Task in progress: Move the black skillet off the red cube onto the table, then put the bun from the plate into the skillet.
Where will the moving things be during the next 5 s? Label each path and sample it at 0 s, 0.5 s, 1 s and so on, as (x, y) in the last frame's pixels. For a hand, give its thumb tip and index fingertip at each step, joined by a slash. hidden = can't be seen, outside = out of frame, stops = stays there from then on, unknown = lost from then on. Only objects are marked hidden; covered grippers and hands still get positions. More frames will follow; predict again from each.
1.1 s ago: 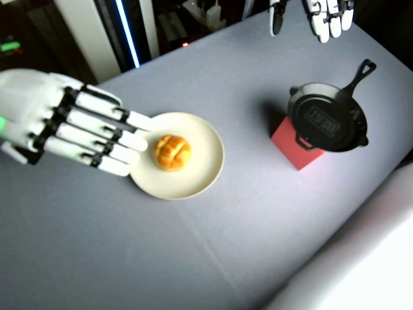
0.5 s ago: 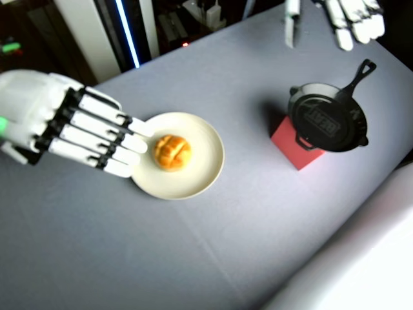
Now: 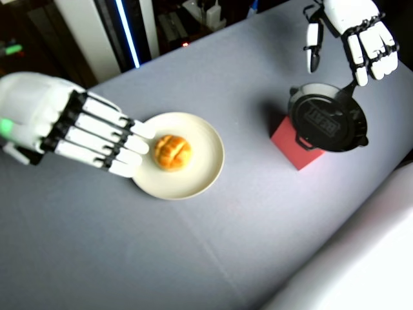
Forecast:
black skillet: (329, 115) (329, 115) (332, 117) (330, 110) (328, 101) (283, 79) (248, 64) (248, 80) (248, 91) stops
left robot hand: (121, 112)/(154, 134) (122, 111)/(155, 133) (123, 111)/(156, 134) (124, 110)/(156, 133) (125, 108)/(157, 133) (124, 110)/(155, 135) (124, 112)/(154, 136) (125, 112)/(155, 136) (129, 116)/(160, 138) (151, 132)/(183, 143) (165, 139)/(192, 153)
right robot hand: (312, 70)/(362, 84) (320, 85)/(370, 105) (332, 88)/(361, 103) (333, 79)/(356, 90) (331, 67)/(353, 77) (303, 49)/(319, 62) (280, 38)/(292, 54) (272, 52)/(288, 73) (264, 56)/(291, 76) (261, 39)/(300, 46) (262, 37)/(301, 44)

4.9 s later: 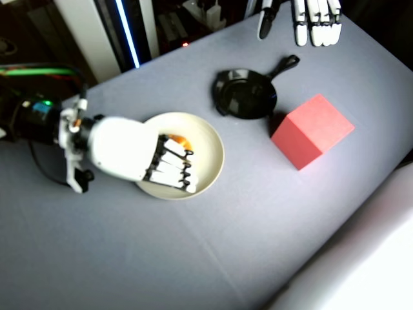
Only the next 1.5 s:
golden bun: (174, 152) hidden (236, 83) (247, 86)
left robot hand: (162, 141)/(189, 156) (176, 131)/(201, 141) (224, 82)/(249, 84) (248, 63)/(276, 60)
right robot hand: (262, 37)/(301, 45) (264, 37)/(301, 43) (265, 30)/(312, 37) (264, 27)/(316, 34)

